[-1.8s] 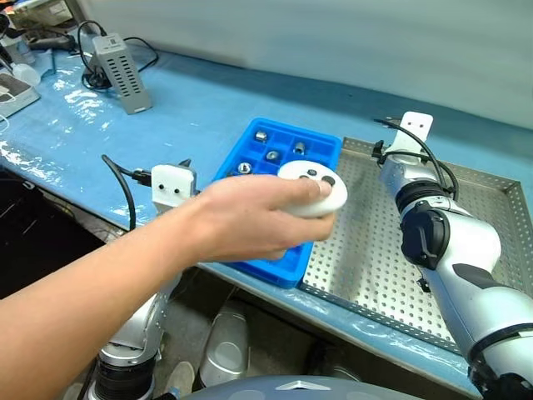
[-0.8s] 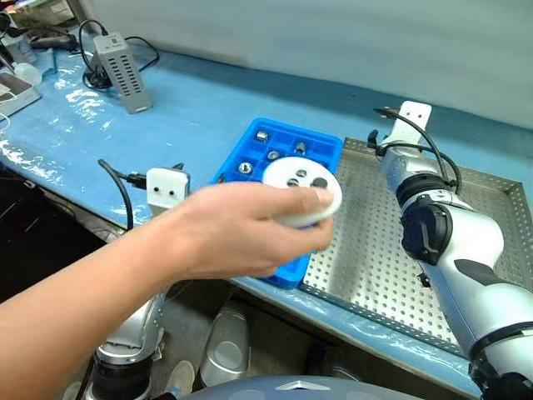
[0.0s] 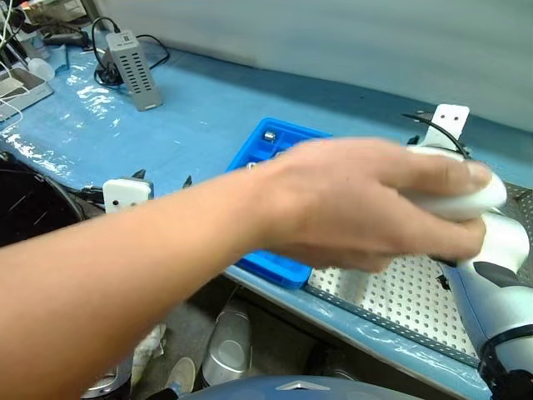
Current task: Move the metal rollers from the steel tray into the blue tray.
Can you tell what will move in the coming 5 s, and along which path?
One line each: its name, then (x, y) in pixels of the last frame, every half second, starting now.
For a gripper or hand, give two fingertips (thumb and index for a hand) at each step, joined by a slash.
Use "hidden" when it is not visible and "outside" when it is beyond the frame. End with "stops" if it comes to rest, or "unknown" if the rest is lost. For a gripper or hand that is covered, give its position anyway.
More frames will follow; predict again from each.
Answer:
metal roller: hidden (412, 165) (360, 148) (338, 140) (345, 142) (343, 140) (352, 143) hidden hidden hidden hidden
white handheld controller: (450, 185) hidden hidden hidden hidden hidden (68, 204) (159, 198) (274, 197) (313, 214) (349, 234)
left gripper: (144, 169)/(190, 176) (172, 160)/(213, 168) (198, 150)/(236, 163) (201, 147)/(238, 161) (184, 150)/(221, 163) (179, 149)/(216, 162) (146, 162)/(188, 171) (108, 175)/(157, 181) (87, 178)/(140, 184) (111, 153)/(161, 165) (133, 134)/(180, 151)
right gripper: (411, 140)/(439, 136) (402, 104)/(433, 96) (447, 116)/(480, 106) (472, 121)/(507, 111) (444, 106)/(482, 97) (381, 93)/(417, 87) (366, 116)/(397, 112) (365, 137)/(393, 133) (373, 152)/(401, 148) (383, 160)/(410, 155) (393, 169)/(419, 162)
hand on the left: (491, 174)/(483, 222) outside outside outside outside outside (87, 198)/(133, 212) (180, 197)/(203, 215) (294, 198)/(295, 224) (330, 212)/(330, 242) (365, 230)/(361, 264)

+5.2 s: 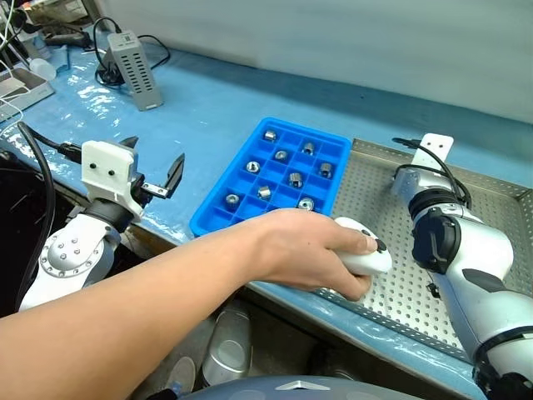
metal roller: hidden hidden hidden hidden hidden hidden (504, 211) hidden (361, 223) (350, 220) (347, 220)
white handheld controller: (358, 248) (371, 232) (374, 233) hidden hidden hidden hidden hidden hidden hidden hidden
left gripper: (138, 137)/(184, 153) (151, 143)/(195, 160) (147, 148)/(192, 165) (145, 151)/(191, 167) (143, 155)/(191, 169) (142, 158)/(190, 171) (142, 158)/(190, 171) (166, 136)/(208, 146) (204, 118)/(238, 134) (208, 113)/(243, 126) (228, 123)/(259, 138)
right gripper: (397, 174)/(423, 167) (393, 173)/(420, 168) (394, 174)/(421, 170) (395, 163)/(423, 157) (397, 151)/(425, 145) (406, 133)/(436, 126) (366, 96)/(398, 87) (322, 70)/(351, 63) (284, 59)/(315, 50) (270, 98)/(299, 72) (312, 173)/(338, 152)
hand on the left: (376, 245)/(369, 279) (393, 238)/(377, 261) (391, 231)/(380, 261) outside outside outside outside outside outside outside outside
hand on the right: outside outside outside outside outside outside outside (462, 215)/(458, 197) (366, 233)/(356, 213) (351, 232)/(342, 212) (520, 275)/(516, 261)

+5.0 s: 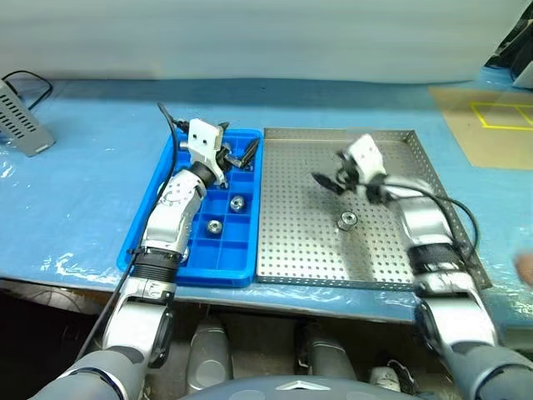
metal roller: (347, 220) (321, 212) (292, 183) (255, 194) (238, 248) (227, 254) (219, 259) stops
left gripper: (228, 123)/(259, 138) (237, 140)/(266, 156) (208, 145)/(238, 163) (169, 154)/(201, 173) (159, 163)/(192, 181) (190, 163)/(220, 182) (222, 162)/(250, 181) (224, 156)/(252, 173) (215, 156)/(244, 172) (216, 153)/(246, 168) (217, 149)/(247, 166)
right gripper: (312, 173)/(338, 152) (319, 216)/(341, 196) (281, 189)/(297, 172) (244, 206)/(251, 186) (232, 265)/(228, 242) (257, 234)/(265, 215) (297, 192)/(320, 177) (305, 173)/(332, 156) (299, 175)/(324, 156) (296, 171)/(322, 153) (293, 173)/(318, 153)

